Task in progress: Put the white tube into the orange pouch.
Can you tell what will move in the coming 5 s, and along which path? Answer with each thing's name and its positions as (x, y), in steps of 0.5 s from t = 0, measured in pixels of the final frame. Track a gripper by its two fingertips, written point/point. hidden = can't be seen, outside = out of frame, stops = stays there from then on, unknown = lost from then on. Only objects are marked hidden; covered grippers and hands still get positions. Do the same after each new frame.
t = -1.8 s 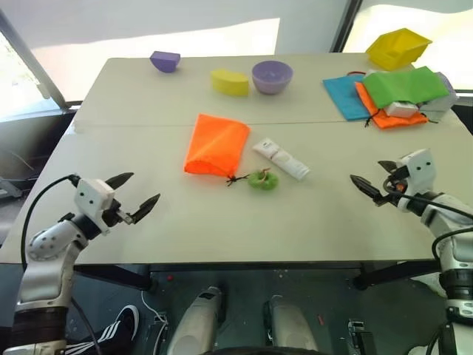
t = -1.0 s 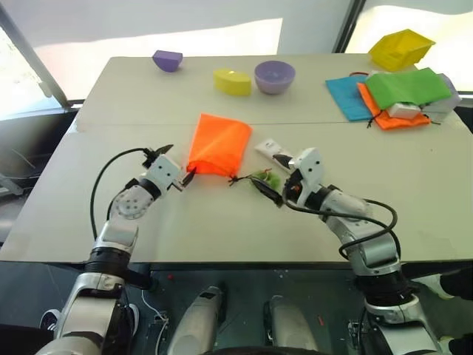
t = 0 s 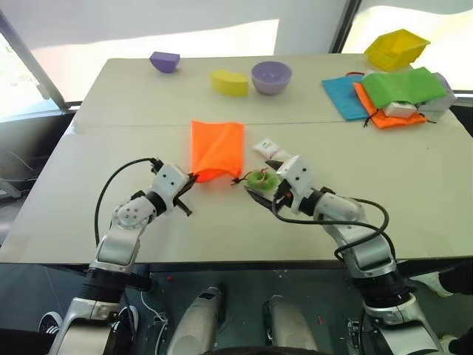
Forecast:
orange drawstring pouch: (217, 150) (219, 153) (215, 152) (209, 160) (209, 164) (210, 164) (210, 164) (210, 164) (210, 164) (209, 163) (206, 161)
white tube: (281, 158) (281, 158) (281, 158) (281, 158) (281, 158) (281, 158) (280, 158) (278, 158) (285, 155) (256, 199) (255, 197)
left gripper: (195, 174)/(199, 175) (206, 180)/(210, 182) (204, 180)/(208, 181) (210, 190)/(214, 192) (214, 191)/(219, 193) (212, 187)/(217, 189) (213, 184)/(218, 186) stops
right gripper: (265, 162)/(244, 186) (251, 156)/(230, 182) (241, 161)/(236, 170) (238, 157)/(239, 163) (250, 156)/(246, 170) (278, 156)/(262, 177) (304, 158)/(285, 174) (299, 162)/(284, 174) (314, 160)/(295, 176) (285, 201)/(271, 219) (282, 198)/(269, 216)

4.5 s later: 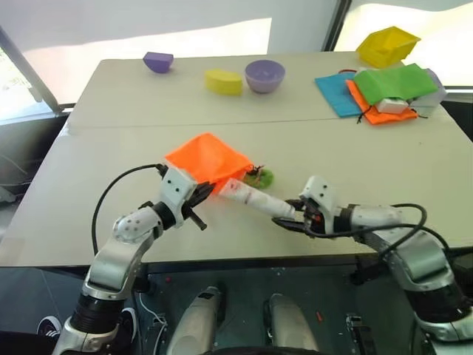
orange drawstring pouch: (209, 163) (206, 161) (202, 160) (203, 160) (205, 161) (197, 159) (196, 161) (196, 161) (188, 169) (180, 172) (186, 174)
white tube: (256, 199) (255, 197) (253, 195) (232, 188) (252, 183) (232, 175) (236, 186) (221, 180) hidden hidden (194, 186)
left gripper: (211, 182)/(216, 184) (211, 182)/(216, 185) (211, 183)/(216, 185) (211, 183)/(217, 185) (208, 178)/(214, 180) (209, 182)/(214, 183) (207, 184)/(212, 185) (207, 185)/(212, 187) (207, 194)/(212, 196) (201, 200)/(206, 203) (198, 202)/(203, 204)
right gripper: (285, 201)/(271, 219) (282, 198)/(269, 216) (279, 195)/(268, 214) (256, 191)/(242, 207) (278, 186)/(265, 202) (256, 180)/(243, 194) (258, 187)/(246, 203) (241, 182)/(231, 197) (215, 186)/(207, 200) (200, 189)/(192, 201) (221, 185)/(208, 210)

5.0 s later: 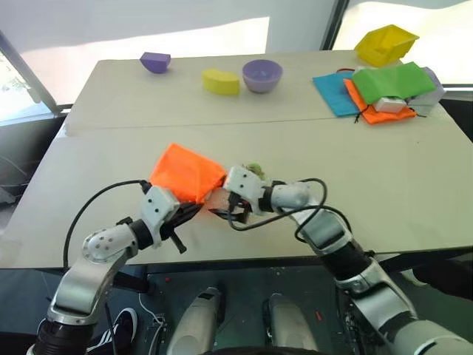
white tube: (194, 186) (183, 181) hidden hidden hidden hidden hidden hidden hidden hidden hidden
fuzzy green pull ring: (252, 175) (252, 177) (257, 175) (261, 169) (270, 164) (278, 160) (273, 153) (273, 154) (282, 142) (290, 127) (300, 118)
left gripper: (198, 202)/(203, 204) (191, 205)/(197, 207) (192, 208)/(200, 214) (191, 207)/(206, 226) (218, 180)/(229, 193) (241, 156)/(251, 167) (251, 156)/(259, 168) (250, 160)/(256, 169) (244, 166)/(250, 173) (240, 173)/(245, 181) (233, 182)/(238, 190)
right gripper: (221, 185)/(208, 210) (251, 162)/(238, 189) (255, 166)/(247, 181) (260, 166)/(256, 173) (271, 160)/(266, 168) (279, 155)/(273, 163) (275, 149)/(268, 157) (276, 149)/(270, 157) (284, 137)/(278, 143) (291, 121)/(285, 128) (301, 113)/(295, 119)

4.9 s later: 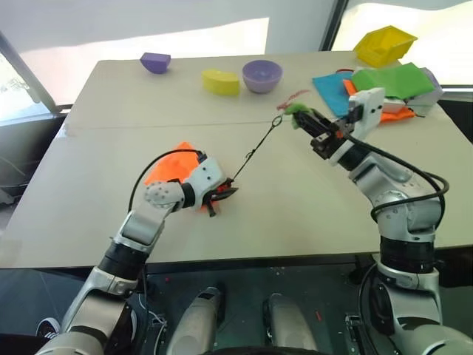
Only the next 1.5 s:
fuzzy green pull ring: (299, 113) (304, 135) (297, 177) (295, 189)
left gripper: (234, 180)/(239, 189) (231, 187)/(236, 195) (214, 182)/(223, 193) (172, 163)/(192, 181)
right gripper: (299, 109)/(293, 114) (306, 132)/(300, 138) (302, 171)/(296, 183) (307, 176)/(296, 205)

